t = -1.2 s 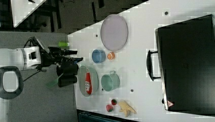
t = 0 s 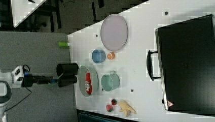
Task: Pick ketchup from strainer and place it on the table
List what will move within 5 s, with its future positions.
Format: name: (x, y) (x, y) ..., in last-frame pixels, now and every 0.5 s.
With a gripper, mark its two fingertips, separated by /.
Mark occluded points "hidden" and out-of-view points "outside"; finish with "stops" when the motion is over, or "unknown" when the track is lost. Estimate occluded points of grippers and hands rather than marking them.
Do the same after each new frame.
red ketchup bottle: (88, 83) (88, 83) (88, 83) (88, 82) (88, 82) (88, 82) (77, 77) (64, 71) (75, 58) (97, 51) (116, 57)
robot gripper: (53, 78)/(58, 81) (65, 83)/(69, 85) (78, 87)/(82, 88) (86, 88)/(90, 89) (87, 87)/(91, 87) (88, 85)/(92, 86) (77, 81)/(81, 81) (64, 76)/(68, 76) (75, 64)/(79, 65) (97, 56)/(101, 57) (115, 63)/(119, 64)

